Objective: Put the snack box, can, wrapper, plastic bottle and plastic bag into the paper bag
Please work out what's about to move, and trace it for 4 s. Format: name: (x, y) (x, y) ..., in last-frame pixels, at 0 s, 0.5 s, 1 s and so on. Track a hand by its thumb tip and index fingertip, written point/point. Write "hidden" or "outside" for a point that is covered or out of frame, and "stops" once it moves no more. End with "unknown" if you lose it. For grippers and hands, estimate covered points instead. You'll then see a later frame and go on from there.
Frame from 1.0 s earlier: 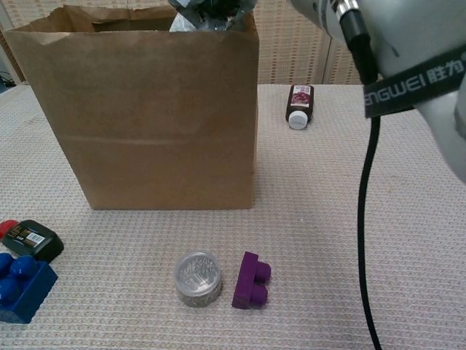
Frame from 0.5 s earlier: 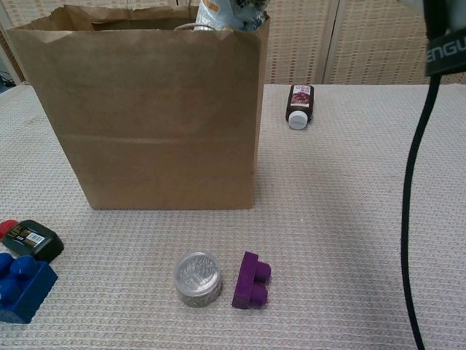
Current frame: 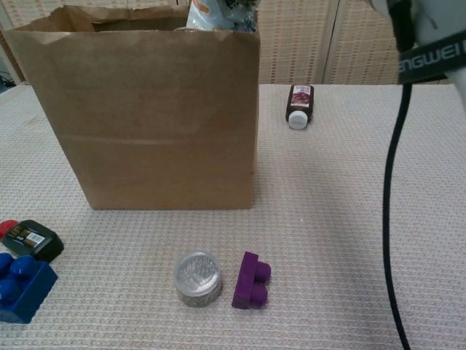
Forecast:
crumpled pale blue wrapper: (218, 16) (204, 20) (198, 16) (204, 14) (199, 15) (170, 22) hidden hidden hidden
black robot hand: (226, 4)/(244, 16) (198, 22)/(218, 26) outside (183, 12)/(211, 23) outside outside outside (417, 22)/(437, 0) outside

